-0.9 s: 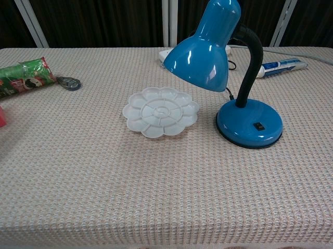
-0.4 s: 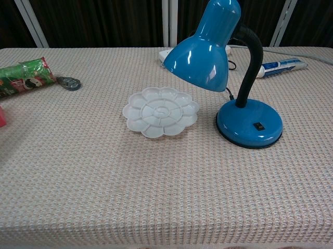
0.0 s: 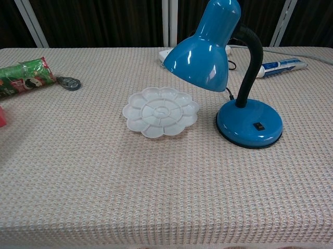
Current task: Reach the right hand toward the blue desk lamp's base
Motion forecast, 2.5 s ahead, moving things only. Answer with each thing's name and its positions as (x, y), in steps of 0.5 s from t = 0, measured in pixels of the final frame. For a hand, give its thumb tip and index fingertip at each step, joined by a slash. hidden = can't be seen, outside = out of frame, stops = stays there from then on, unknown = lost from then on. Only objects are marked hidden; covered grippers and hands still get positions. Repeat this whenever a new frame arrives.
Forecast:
five-fingered robot hand: outside outside outside (311, 171)/(271, 116) (295, 157)/(260, 123) (293, 160)/(257, 126)

